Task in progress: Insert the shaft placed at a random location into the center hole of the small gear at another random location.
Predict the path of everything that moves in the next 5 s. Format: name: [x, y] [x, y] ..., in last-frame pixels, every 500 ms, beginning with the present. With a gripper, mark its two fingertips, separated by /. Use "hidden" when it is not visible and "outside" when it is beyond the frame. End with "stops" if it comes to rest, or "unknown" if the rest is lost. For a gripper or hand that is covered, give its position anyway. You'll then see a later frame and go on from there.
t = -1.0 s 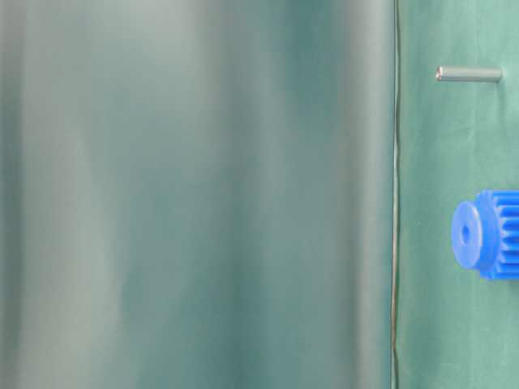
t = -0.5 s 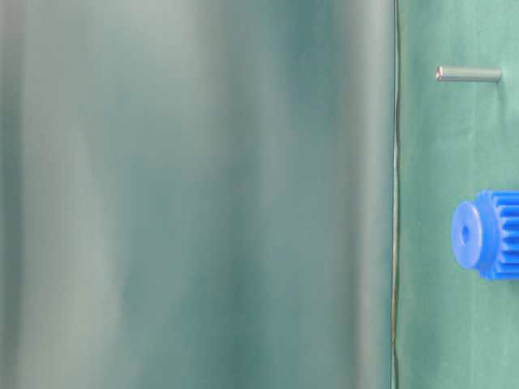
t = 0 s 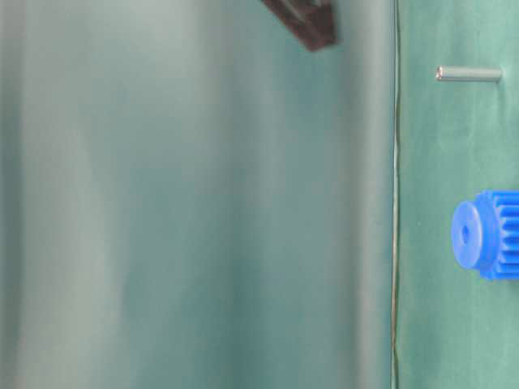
silver metal shaft: [469, 74] [469, 74] [469, 74] [456, 75] [427, 78] [394, 88] [395, 146] [398, 204] [399, 232] [414, 234] [432, 237]
black robot gripper: [333, 43]/[315, 49] [431, 80]/[405, 76] [452, 87]/[429, 83] [435, 88]/[425, 87] [404, 91]/[396, 88] [371, 101]/[364, 99] [371, 158]/[364, 155] [373, 218]/[366, 214] [373, 247]/[367, 242] [388, 250]/[382, 245] [406, 255]/[399, 249]

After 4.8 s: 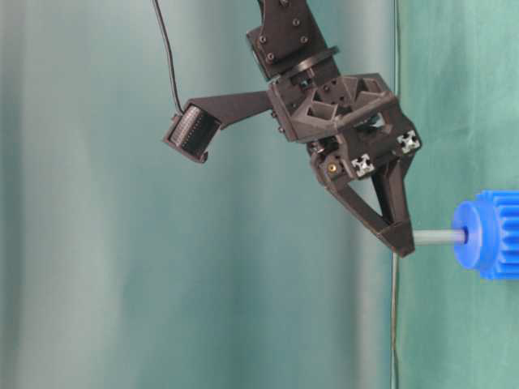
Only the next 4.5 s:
silver metal shaft: [432, 237] [432, 238] [416, 239] [430, 237] [457, 236] [477, 235] [482, 235] stops
black robot gripper: [406, 254]/[400, 249] [405, 256]/[398, 250] [389, 256]/[382, 250] [404, 255]/[398, 250] [432, 252]/[425, 246] [452, 250]/[445, 244] [457, 250]/[450, 245] [456, 253]/[441, 243] [420, 254]/[397, 239] [385, 247]/[364, 233]

